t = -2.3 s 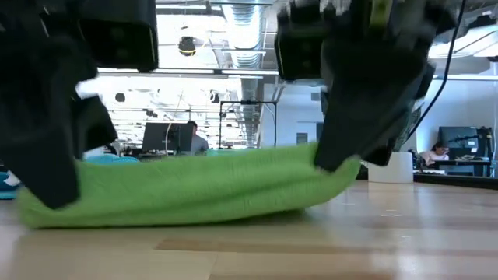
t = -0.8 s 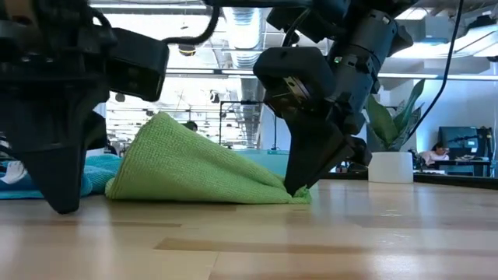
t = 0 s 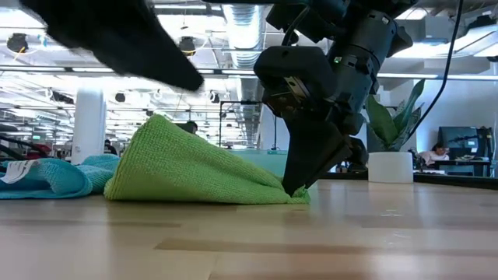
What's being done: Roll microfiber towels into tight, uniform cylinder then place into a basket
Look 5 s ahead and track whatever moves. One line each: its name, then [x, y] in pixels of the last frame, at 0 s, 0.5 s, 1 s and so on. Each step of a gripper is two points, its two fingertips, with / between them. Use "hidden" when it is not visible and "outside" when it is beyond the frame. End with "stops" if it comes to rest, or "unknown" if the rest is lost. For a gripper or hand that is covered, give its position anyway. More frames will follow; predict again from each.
green microfiber towel: [191, 170] [196, 182] [197, 186] [195, 183] [201, 191] [201, 192] [200, 189] [199, 187] [194, 191] [200, 193] [205, 192]
robot's left gripper: [203, 89]/[203, 87] [184, 158]/[184, 159] [133, 187]/[129, 190] [196, 98]/[194, 96] [173, 193]/[171, 198] [156, 200]/[154, 205] [152, 202]/[149, 207] [150, 202]/[147, 207] [149, 202]/[147, 207] [151, 200]/[148, 206] [156, 198]/[151, 205]
robot's right gripper: [287, 195]/[287, 195] [286, 194]/[287, 195] [285, 193]/[286, 194] [286, 194]/[286, 194] [286, 194]/[287, 195] [292, 193]/[297, 199] [287, 158]/[294, 170] [267, 96]/[264, 107] [255, 187]/[256, 188] [274, 206]/[278, 209] [294, 198]/[297, 203]

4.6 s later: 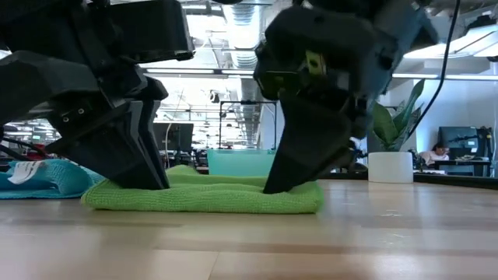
green microfiber towel: [202, 194] [206, 192] [209, 190] [213, 189] [211, 190] [209, 191] [209, 191] [209, 189] [209, 187] [209, 187] [206, 191]
robot's left gripper: [153, 199]/[149, 205] [156, 198]/[151, 205] [157, 199]/[157, 203] [170, 198]/[171, 201] [168, 200]/[170, 202] [168, 199]/[169, 203] [169, 187]/[167, 191] [163, 98]/[158, 102] [142, 120]/[125, 131] [164, 174]/[148, 200] [140, 216]/[129, 232]
robot's right gripper: [284, 210]/[288, 213] [306, 193]/[307, 197] [346, 63]/[338, 66] [339, 136]/[321, 126] [314, 178]/[286, 154] [311, 222]/[292, 198] [304, 225]/[296, 215] [302, 222]/[299, 219] [302, 223]/[300, 219] [303, 223]/[300, 220] [315, 228]/[311, 225]

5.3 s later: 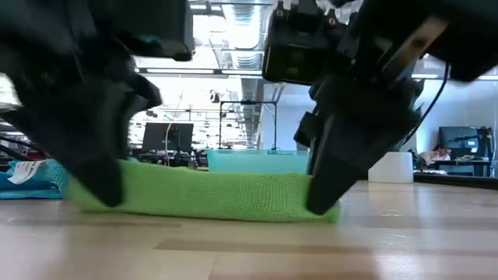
green microfiber towel: [199, 193] [188, 187] [177, 182] [174, 179] [176, 178] [179, 180] [217, 182] [221, 183] [218, 183] [216, 184] [226, 188]
blue microfiber towel: [45, 180] [37, 180] [28, 180] stops
robot's left gripper: [94, 211]/[91, 212] [35, 177]/[32, 176] [101, 178]/[100, 177] [108, 177]/[107, 177] [116, 175]/[115, 175] [110, 175]/[109, 175] [110, 165]/[109, 164] [108, 170]/[106, 168] [83, 172]/[72, 170] [142, 101]/[121, 91] [177, 165]/[169, 167]
robot's right gripper: [347, 225]/[338, 226] [411, 209]/[406, 211] [318, 141]/[312, 138] [289, 171]/[268, 157] [297, 214]/[269, 197] [294, 212]/[292, 212] [385, 227]/[383, 229] [351, 230]/[350, 232] [351, 232]/[351, 233] [344, 230]/[343, 231] [351, 232]/[350, 234]

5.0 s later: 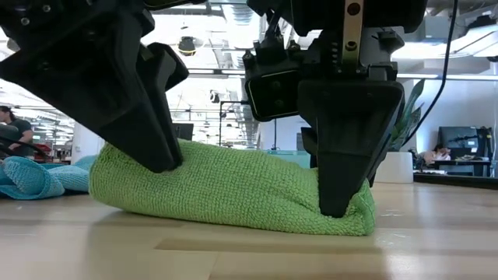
green microfiber towel: [226, 188] [221, 184] [232, 195] [237, 201] [241, 192] [243, 188] [243, 187] [242, 187] [237, 191] [235, 194] [234, 193]
robot's left gripper: [177, 165]/[169, 167] [168, 133]/[158, 132] [164, 171]/[159, 174] [148, 202]/[145, 204] [147, 203]/[144, 206] [148, 204]/[145, 206] [151, 202]/[149, 204] [157, 201]/[155, 203] [157, 201]/[156, 203] [164, 196]/[163, 197] [167, 193]/[166, 196]
robot's right gripper: [351, 232]/[350, 234] [351, 233]/[351, 234] [352, 232]/[352, 234] [355, 228]/[353, 237] [361, 194]/[354, 227] [380, 123]/[361, 143] outside/[308, 31] [299, 129]/[283, 141] [296, 157]/[290, 162] [315, 195]/[313, 195] [316, 196]/[313, 195]

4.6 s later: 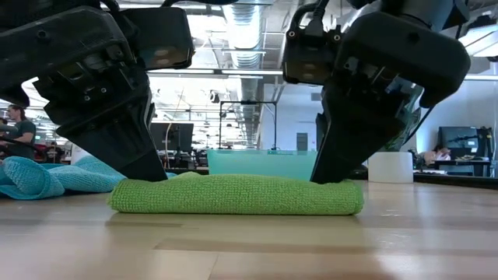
green microfiber towel: [235, 194] [233, 192] [231, 190] [230, 189] [229, 191] [220, 193] [218, 194] [219, 191] [219, 189] stops
robot's left gripper: [164, 196]/[163, 197] [168, 192]/[167, 197] [185, 106]/[183, 99] [239, 140]/[240, 139] [216, 174]/[216, 178] [184, 193]/[183, 199] [184, 194]/[183, 200] [183, 195]/[183, 200] [186, 194]/[188, 198] [196, 193]/[200, 196] [195, 194]/[199, 198]
robot's right gripper: [316, 195]/[314, 195] [315, 195]/[312, 195] [314, 194]/[312, 194] [314, 194]/[311, 194] [314, 194]/[311, 194] [313, 194]/[311, 194] [312, 193]/[309, 193] [329, 199]/[323, 197] [384, 116]/[372, 113] [363, 150]/[348, 140] [328, 199]/[301, 169]

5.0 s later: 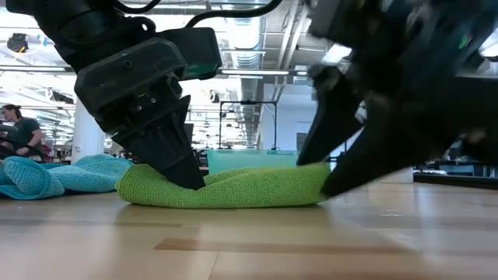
green microfiber towel: [223, 187] [221, 190] [221, 188] [219, 187] [217, 185] [215, 185] [218, 185] [215, 185] [206, 182] [182, 166] [159, 167]
robot's left gripper: [195, 194]/[199, 198] [194, 195]/[197, 199] [194, 192]/[201, 198] [198, 189]/[202, 198] [196, 115]/[183, 115] [172, 136]/[156, 145] [169, 188]/[159, 205] [162, 210]/[157, 220] [109, 211]/[106, 209] [38, 177]/[37, 170] [44, 177]/[44, 171]
robot's right gripper: [328, 199]/[301, 169] [306, 222]/[298, 206] [300, 217]/[299, 214] [302, 218]/[301, 216] [299, 217]/[298, 215] [298, 217]/[297, 215] [297, 217]/[297, 215] [301, 219]/[300, 216] [325, 222]/[321, 221] [350, 177]/[346, 182] [277, 161]/[277, 165]

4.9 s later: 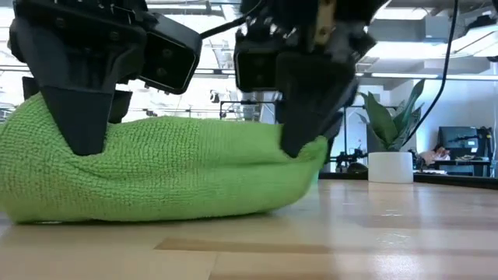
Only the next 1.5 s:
green microfiber towel: [157, 165] [164, 174] [172, 182] [177, 189]
robot's left gripper: [39, 176]/[38, 169] [71, 179]/[70, 173] [51, 182]/[48, 177] [48, 215]/[48, 211]
robot's right gripper: [290, 159]/[289, 163] [264, 169]/[265, 171] [364, 154]/[362, 162] [346, 232]/[346, 236]

